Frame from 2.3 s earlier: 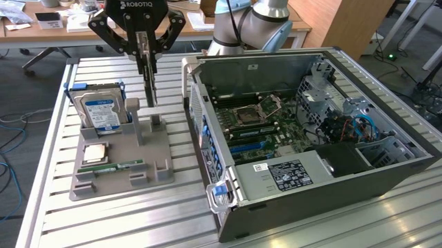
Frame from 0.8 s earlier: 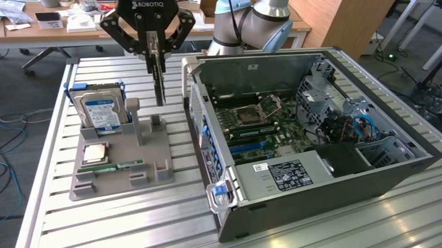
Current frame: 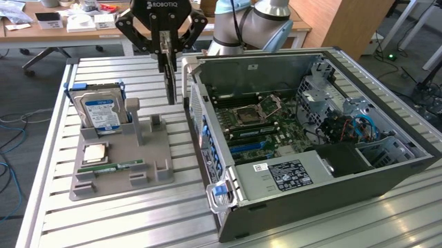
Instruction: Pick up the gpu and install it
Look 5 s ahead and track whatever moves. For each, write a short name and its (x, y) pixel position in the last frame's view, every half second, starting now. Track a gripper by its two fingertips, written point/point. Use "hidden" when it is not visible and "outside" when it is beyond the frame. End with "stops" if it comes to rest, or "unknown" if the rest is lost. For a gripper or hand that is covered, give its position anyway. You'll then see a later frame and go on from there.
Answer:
graphics card: (168, 72) (175, 72) (182, 72) (188, 71) (195, 71) (201, 71) (207, 70) (214, 70) (221, 69) (228, 69) (234, 68)
gripper: (173, 70)/(163, 71) (180, 70)/(170, 70) (185, 69)/(176, 70) (191, 68)/(182, 69) (196, 68)/(187, 69) (202, 67)/(193, 68) (209, 67)/(200, 67) (216, 66)/(207, 67) (222, 65)/(213, 66) (229, 65)/(220, 66) (235, 64)/(227, 65)

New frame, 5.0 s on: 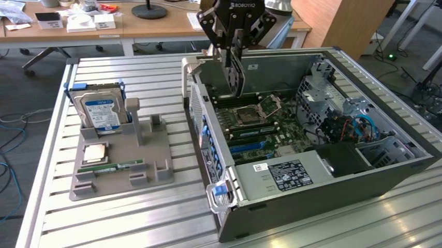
graphics card: (234, 68) (240, 68) (245, 67) (250, 66) (255, 66) (260, 65) (264, 65) (268, 64) (271, 64) (276, 63) (280, 63)
gripper: (235, 64)/(227, 65) (240, 64)/(232, 64) (246, 63)/(238, 64) (251, 63)/(243, 64) (256, 63)/(248, 63) (261, 62)/(253, 63) (266, 62)/(258, 62) (269, 61)/(261, 62) (273, 61)/(265, 62) (277, 61)/(270, 61) (282, 60)/(274, 61)

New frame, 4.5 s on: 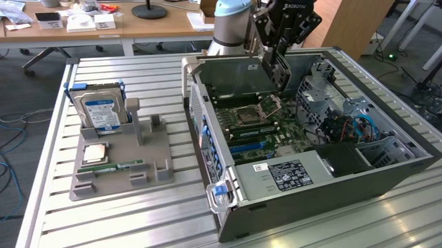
graphics card: (276, 63) (280, 63) (283, 63) (286, 63) (288, 63) (291, 62) (294, 62) (297, 62) (301, 61) (304, 61) (307, 61)
gripper: (277, 61)/(270, 61) (282, 60)/(274, 61) (286, 60)/(279, 61) (291, 60)/(284, 60) (292, 59)/(285, 60) (293, 59)/(286, 60) (296, 59)/(289, 60) (299, 59)/(292, 59) (303, 59)/(296, 59) (306, 58)/(299, 59) (309, 58)/(302, 59)

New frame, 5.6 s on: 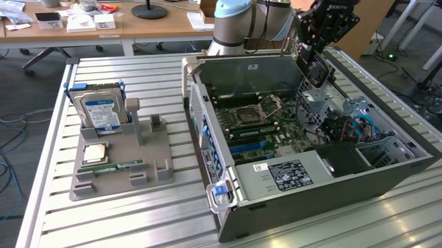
graphics card: (311, 61) (312, 61) (313, 61) (313, 61) (314, 61) (316, 60) (317, 60) (319, 60) (320, 60) stops
gripper: (313, 58)/(306, 58) (313, 58)/(306, 58) (314, 58)/(307, 58) (315, 58)/(308, 58) (316, 58)/(310, 58) (317, 58)/(311, 58) (318, 58)/(312, 58) (321, 58)/(315, 58) (323, 58)/(317, 58) stops

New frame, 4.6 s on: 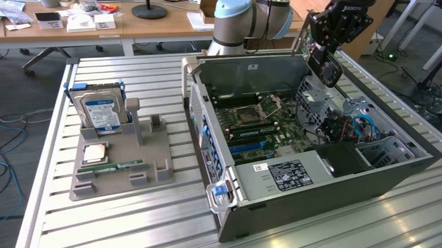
graphics card: (323, 60) (323, 60) (323, 60) (323, 60) (322, 59) (320, 59) (318, 58) (317, 58) (315, 58) stops

